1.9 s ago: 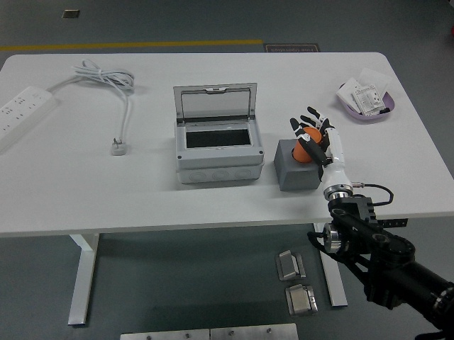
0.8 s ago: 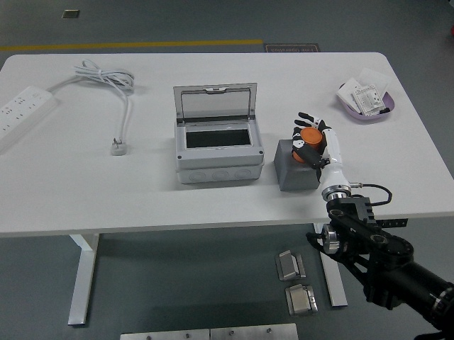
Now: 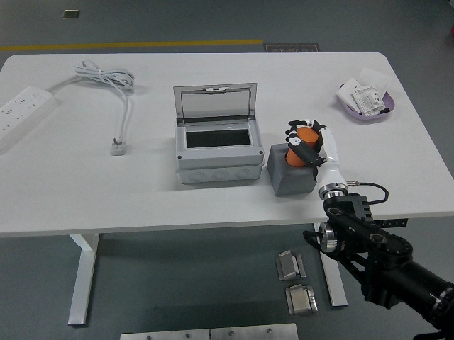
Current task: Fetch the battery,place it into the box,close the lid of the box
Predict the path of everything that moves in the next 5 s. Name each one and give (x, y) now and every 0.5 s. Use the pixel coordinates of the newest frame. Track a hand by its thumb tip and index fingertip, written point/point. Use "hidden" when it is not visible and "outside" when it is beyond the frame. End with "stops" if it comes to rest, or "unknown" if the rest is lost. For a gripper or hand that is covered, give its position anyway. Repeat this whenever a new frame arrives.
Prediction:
orange cylindrical battery: (302, 147) (314, 130) (273, 118) (241, 115) (230, 127) (227, 123) (227, 124) (225, 130) (216, 140) hidden hidden
black and white robot hand: (291, 135)/(289, 123) (302, 116)/(300, 103) (255, 114)/(250, 102) (219, 119)/(211, 108) (207, 132)/(201, 124) (205, 130)/(200, 123) (205, 131)/(199, 123) (200, 132)/(196, 122) (189, 145)/(195, 118) (196, 131)/(206, 105) (193, 88)/(203, 60)
human hand on the left: outside outside outside outside outside outside outside outside outside (35, 29)/(33, 35) (147, 59)/(146, 69)
human hand on the right: outside outside outside outside outside outside outside outside (68, 13)/(75, 20) (177, 88)/(184, 95) (207, 95)/(210, 112)

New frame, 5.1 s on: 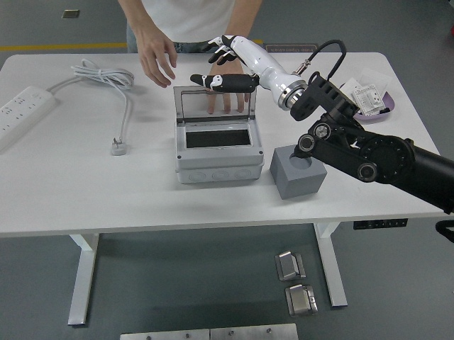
transparent box lid: (216, 102) (216, 103) (216, 108) (216, 114) (218, 131) (219, 135) stops
black and white robot hand: (192, 78)/(202, 49) (212, 73)/(226, 52) (208, 99)/(221, 79) (197, 119)/(208, 95) (190, 140)/(199, 114) (212, 137)/(222, 113) (246, 131)/(259, 115) (292, 96)/(307, 87) (323, 81)/(323, 74) (353, 86)/(337, 84) (360, 91)/(342, 91)
human hand on the left: (175, 66)/(174, 78) (198, 99)/(197, 112) (200, 94)/(198, 113) (200, 94)/(198, 111) (197, 80)/(192, 100) (124, 58)/(115, 68) outside outside outside outside outside

